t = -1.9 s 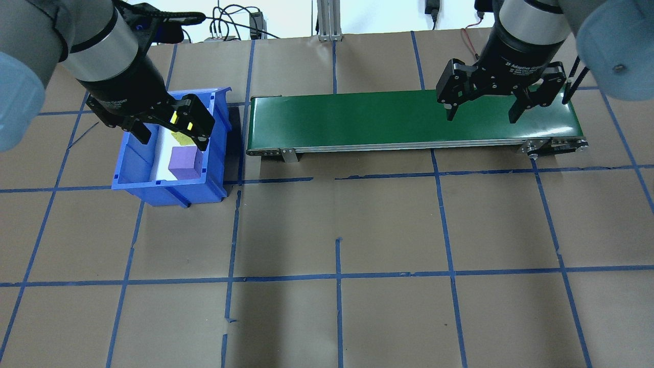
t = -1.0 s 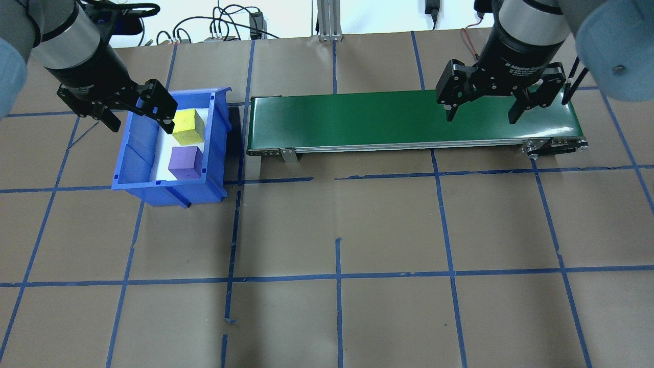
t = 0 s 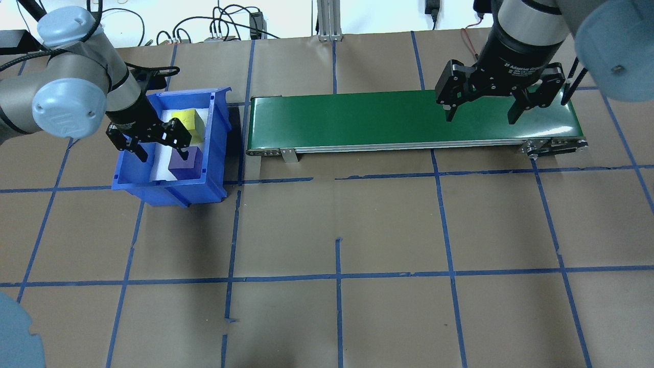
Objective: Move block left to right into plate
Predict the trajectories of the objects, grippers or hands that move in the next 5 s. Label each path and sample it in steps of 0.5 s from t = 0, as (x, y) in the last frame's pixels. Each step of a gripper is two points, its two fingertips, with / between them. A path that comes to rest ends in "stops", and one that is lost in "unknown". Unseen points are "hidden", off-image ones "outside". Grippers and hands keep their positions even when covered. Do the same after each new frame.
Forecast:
purple block: (185, 163) (185, 163) (184, 163) (183, 162) (184, 160) (182, 159) (182, 159) (179, 155) (171, 116) (199, 86) (240, 100)
robot's left gripper: (146, 158)/(185, 157) (155, 167)/(191, 165) (159, 161)/(194, 159) (172, 164)/(194, 162) (162, 157)/(198, 155) (157, 152)/(193, 149) (168, 161)/(194, 159) (176, 160)/(188, 160) (151, 112)/(165, 112) (193, 94)/(206, 94) (254, 110)/(266, 110)

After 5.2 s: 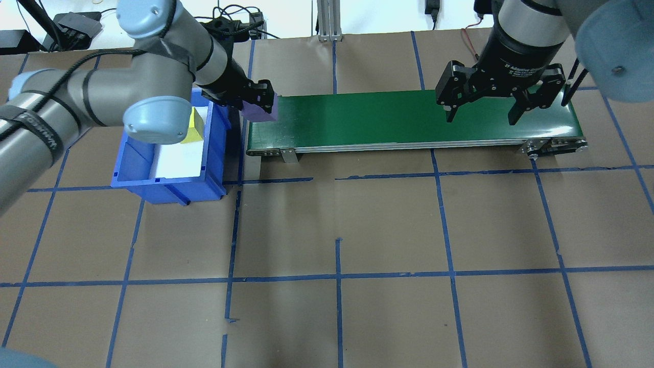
purple block: (260, 106) (286, 113) (304, 110) (315, 110) (329, 109) (346, 109) (359, 108) (373, 107) (387, 107) (400, 106) (414, 106)
yellow block: (187, 125) hidden (187, 125) (187, 125) (187, 125) (187, 125) (186, 124) (182, 122) (177, 95) (216, 91) (268, 112)
robot's left gripper: (261, 115)/(288, 114) (258, 106)/(293, 105) (215, 92)/(252, 90) (164, 96)/(200, 94) (157, 111)/(191, 107) (161, 118)/(194, 112) (170, 125)/(195, 120) (178, 123)/(189, 121) (166, 91)/(177, 90) (214, 81)/(227, 81) (258, 110)/(289, 111)
robot's right gripper: (450, 117)/(508, 120) (450, 117)/(508, 120) (450, 118)/(509, 121) (451, 121)/(509, 124) (451, 121)/(509, 124) (451, 119)/(509, 122) (451, 118)/(508, 121) (436, 113)/(487, 116) (434, 127)/(479, 130) (473, 125)/(516, 130) (504, 106)/(543, 114)

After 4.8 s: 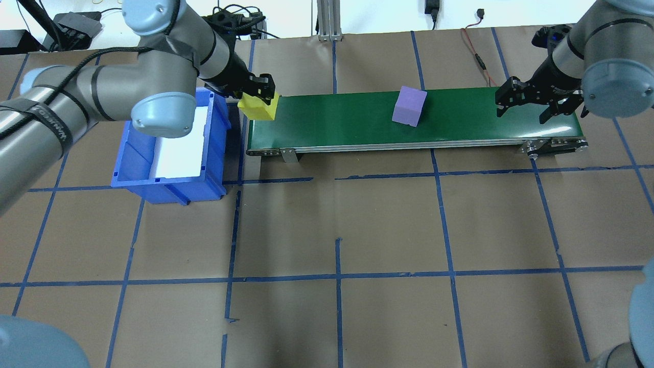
purple block: (409, 106) (424, 105) (437, 105) (445, 105) (461, 104) (476, 103) (489, 103) (505, 102) (515, 104) (552, 104) (617, 122)
yellow block: (259, 105) (286, 124) (301, 122) (309, 122) (325, 121) (339, 121) (352, 119) (368, 119) (382, 119) (395, 118) (409, 117)
robot's left gripper: (251, 100)/(267, 101) (267, 117)/(301, 119) (236, 108)/(274, 111) (155, 131)/(205, 131) (126, 146)/(180, 145) (123, 155)/(178, 154) stops
robot's right gripper: (499, 114)/(539, 120) (505, 97)/(542, 106) (504, 95)/(541, 105) (504, 93)/(541, 103) (505, 91)/(542, 101) (499, 88)/(535, 101) (492, 85)/(526, 102) (488, 89)/(521, 105) (503, 106)/(515, 111) (530, 106)/(540, 108) (624, 126)/(636, 127)

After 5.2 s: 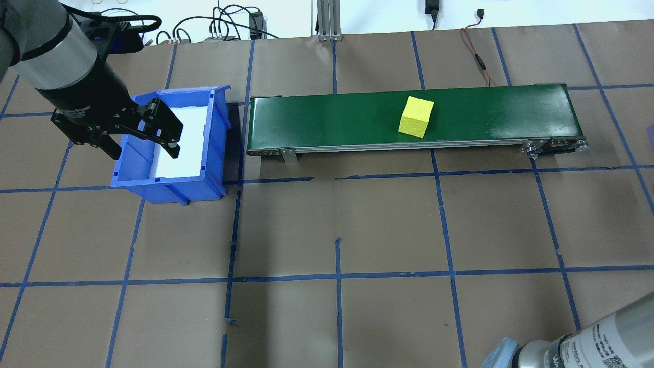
yellow block: (416, 117) (430, 117) (443, 115) (458, 115) (471, 114) (481, 113) (499, 113) (508, 113) (512, 114) (549, 119) (608, 137)
robot's right gripper: outside outside outside outside (628, 109)/outside (548, 88)/(590, 90) (496, 91)/(534, 97) (485, 100)/(520, 107) (499, 114)/(512, 116) (535, 115)/(549, 116) (638, 172)/(653, 174)

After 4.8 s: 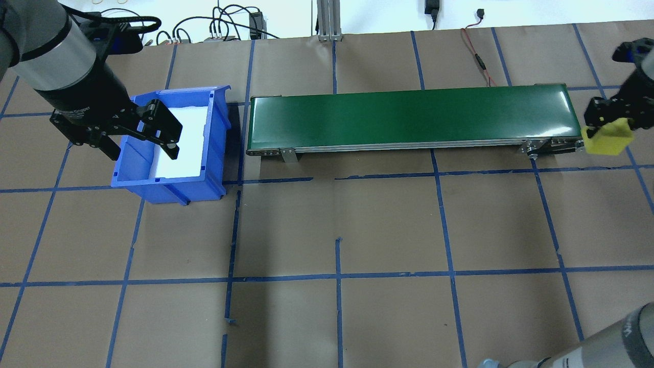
robot's right gripper: (596, 138)/(611, 139) outside outside outside outside outside outside (607, 131)/outside (483, 124)/(545, 129) (444, 108)/(503, 116) (445, 101)/(503, 103)

